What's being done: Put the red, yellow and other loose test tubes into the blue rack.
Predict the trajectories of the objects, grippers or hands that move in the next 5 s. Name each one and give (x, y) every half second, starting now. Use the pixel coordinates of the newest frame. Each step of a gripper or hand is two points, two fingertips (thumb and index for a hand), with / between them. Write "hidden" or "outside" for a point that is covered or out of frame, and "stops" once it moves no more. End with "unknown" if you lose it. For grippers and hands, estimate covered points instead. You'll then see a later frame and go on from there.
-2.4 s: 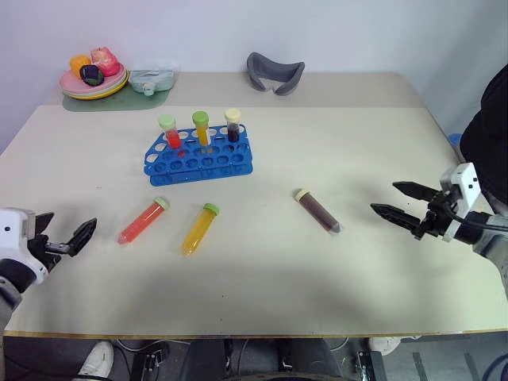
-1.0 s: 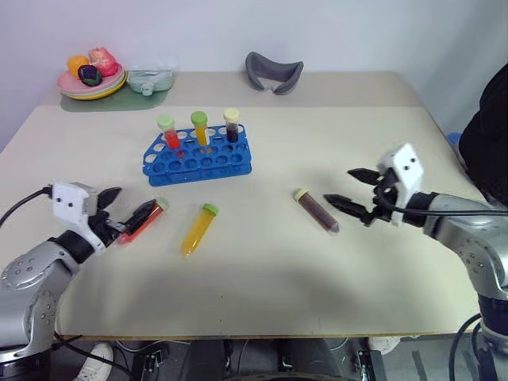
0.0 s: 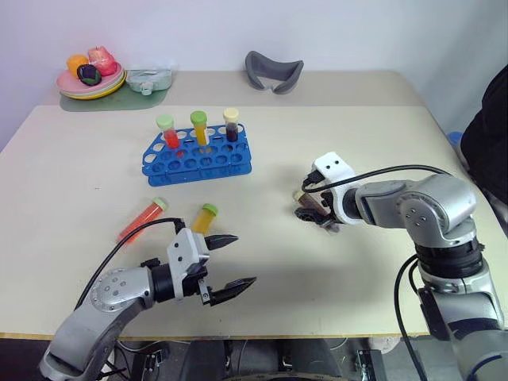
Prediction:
dark brown test tube with cream cap: (317, 211) (317, 211) (317, 211) (316, 211) (281, 175) (245, 140) (226, 125) (228, 133) stops
left gripper: (238, 237)/(256, 278) (236, 234)/(254, 274) (235, 233)/(254, 272) (233, 229)/(253, 266) (204, 207)/(231, 235) (174, 185)/(208, 204) (154, 168)/(193, 182) (154, 170)/(193, 183) stops
right gripper: (309, 181)/(295, 212) (310, 186)/(295, 215) (312, 192)/(297, 210) (312, 196)/(299, 206) (280, 159)/(265, 167) (248, 122)/(230, 127) (232, 106)/(213, 110) (234, 116)/(216, 120) stops

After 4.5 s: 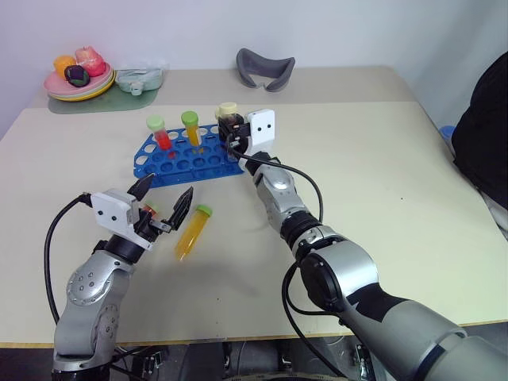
dark brown test tube with cream cap: (231, 131) (229, 132) (227, 134) (236, 142) (280, 175) (315, 201) (315, 204) stops
left gripper: (155, 173)/(193, 187) (155, 173)/(193, 187) (156, 173)/(194, 186) (158, 171)/(196, 184) (165, 167)/(203, 181) (178, 165)/(215, 179) (184, 168)/(219, 182) (190, 171)/(224, 186) (193, 170)/(226, 185) stops
right gripper: (237, 114)/(218, 118) (235, 115)/(217, 119) (233, 117)/(214, 121) (240, 124)/(222, 129) (280, 159)/(264, 167) (311, 186)/(297, 197) (311, 191)/(296, 203) (313, 187)/(292, 214) (325, 192)/(311, 223) (326, 195)/(313, 223) (322, 200)/(312, 216)
human hand: outside outside (454, 70)/(425, 78) outside outside outside outside outside outside (459, 108)/(451, 112) (415, 94)/(408, 99)

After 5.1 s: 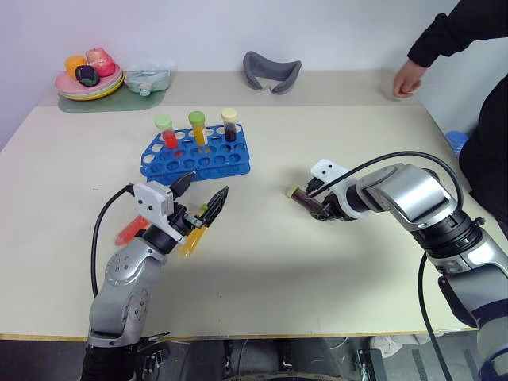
dark brown test tube with cream cap: (312, 204) (263, 162) (226, 119) (232, 126) (259, 144) (285, 162) (318, 208) (321, 214) stops
left gripper: (195, 171)/(228, 186) (184, 172)/(217, 186) (168, 174)/(203, 187) (163, 178)/(199, 190) (167, 178)/(202, 190) (170, 178)/(206, 190) (184, 169)/(218, 183) (189, 169)/(222, 183) (190, 170)/(224, 183) stops
right gripper: (321, 202)/(312, 214) (276, 164)/(263, 174) (239, 126)/(221, 133) (243, 131)/(226, 138) (270, 146)/(254, 156) (296, 161)/(282, 175) (330, 203)/(320, 219) (331, 203)/(321, 234) (310, 193)/(300, 223) (308, 191)/(295, 217) (310, 192)/(296, 217)
human hand: (403, 90)/(396, 95) (482, 106)/(478, 105) outside outside outside outside outside outside outside outside outside

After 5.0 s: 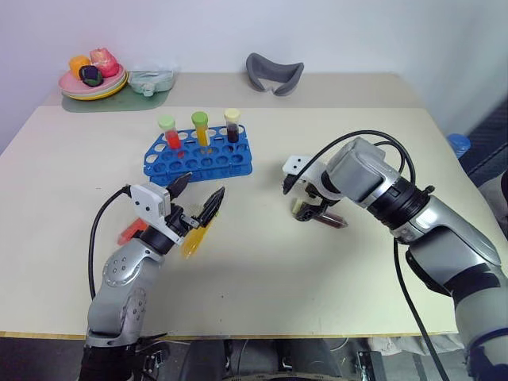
dark brown test tube with cream cap: (320, 214) (323, 210) (314, 208) (266, 164) (238, 141) (226, 137) (228, 146) (230, 149) (233, 148) stops
left gripper: (191, 172)/(225, 187) (190, 172)/(224, 187) (189, 171)/(222, 183) (183, 171)/(217, 184) (176, 171)/(211, 184) (173, 169)/(208, 182) (173, 171)/(208, 184) (174, 176)/(209, 189) (182, 187)/(216, 199) (189, 198)/(223, 209) (188, 219)/(220, 232)
right gripper: (310, 191)/(296, 217) (313, 196)/(302, 210) (304, 193)/(293, 206) (268, 146)/(252, 155) (246, 122)/(225, 127) (237, 116)/(213, 121) (237, 115)/(209, 127) (249, 121)/(221, 140) (277, 147)/(256, 174) (304, 172)/(291, 207) (302, 182)/(290, 217)

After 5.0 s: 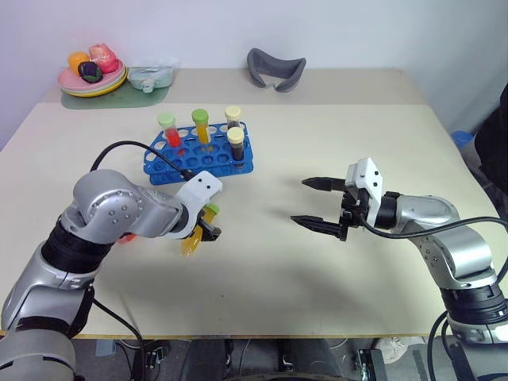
dark brown test tube with cream cap: (237, 148) (237, 148) (237, 148) (237, 148) (237, 148) (237, 148) (241, 147) stops
yellow test tube with green cap: (200, 229) (200, 229) (200, 229) (199, 228) (199, 228) (171, 138) (187, 136) (203, 134) (209, 140) (211, 147) (210, 151)
left gripper: (188, 219)/(220, 232) (191, 214)/(223, 227) (194, 216)/(220, 227) (195, 217)/(215, 225) (197, 217)/(210, 222) (163, 119)/(183, 122) (178, 120)/(198, 120) (194, 121)/(213, 119) (198, 124)/(223, 123) (196, 125)/(231, 125) (183, 126)/(220, 130)
right gripper: (302, 182)/(290, 217) (299, 187)/(287, 221) (299, 185)/(287, 220) (298, 184)/(286, 218) (296, 183)/(284, 217) (294, 175)/(282, 210) (295, 166)/(279, 197) (295, 157)/(276, 184) (296, 155)/(275, 180) stops

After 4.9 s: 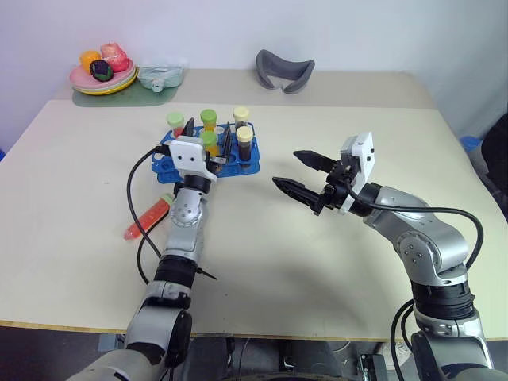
red test tube with pale green cap: (151, 216) (146, 219) (144, 220) (144, 220) (148, 217) (148, 217) (146, 221) (147, 165) (151, 135) (164, 138) (169, 140)
left gripper: (192, 118)/(229, 122) (146, 157)/(183, 161) (132, 191)/(167, 201) (131, 210)/(159, 228) (141, 205)/(165, 223) (148, 202)/(167, 215) (148, 206)/(162, 216) (140, 147)/(161, 155) (140, 121)/(162, 122) (152, 125)/(172, 122) (157, 128)/(177, 125)
right gripper: (293, 152)/(272, 179) (294, 161)/(276, 189) (291, 182)/(278, 216) (287, 205)/(279, 243) (282, 202)/(273, 240) (282, 202)/(272, 239) (279, 202)/(268, 240) (279, 199)/(268, 236) (276, 191)/(265, 228) (276, 189)/(264, 225) (275, 187)/(264, 223)

